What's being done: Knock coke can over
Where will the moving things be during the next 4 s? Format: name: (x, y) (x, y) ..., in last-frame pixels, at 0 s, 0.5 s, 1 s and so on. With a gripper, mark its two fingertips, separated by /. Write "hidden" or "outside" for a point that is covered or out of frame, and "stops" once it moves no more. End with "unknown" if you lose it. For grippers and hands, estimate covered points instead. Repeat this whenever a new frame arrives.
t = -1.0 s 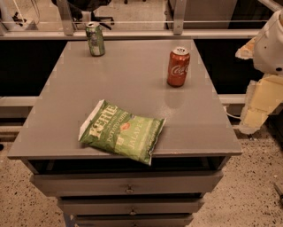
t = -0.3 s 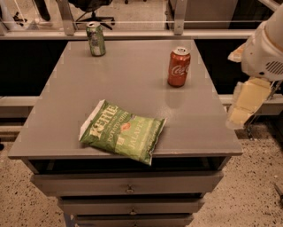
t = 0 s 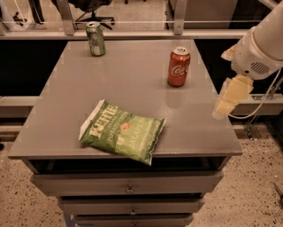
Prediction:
red coke can: (179, 67) (179, 67) (179, 67) (179, 67) (175, 67) (170, 66) (155, 71) (139, 75) (135, 74)
robot gripper: (218, 116)/(222, 56) (201, 100)/(216, 49) (187, 88)/(208, 44) (172, 86)/(195, 48) (159, 82)/(185, 48) (148, 78)/(175, 47) (135, 72)/(162, 44) (129, 70)/(155, 41) (139, 74)/(162, 41)

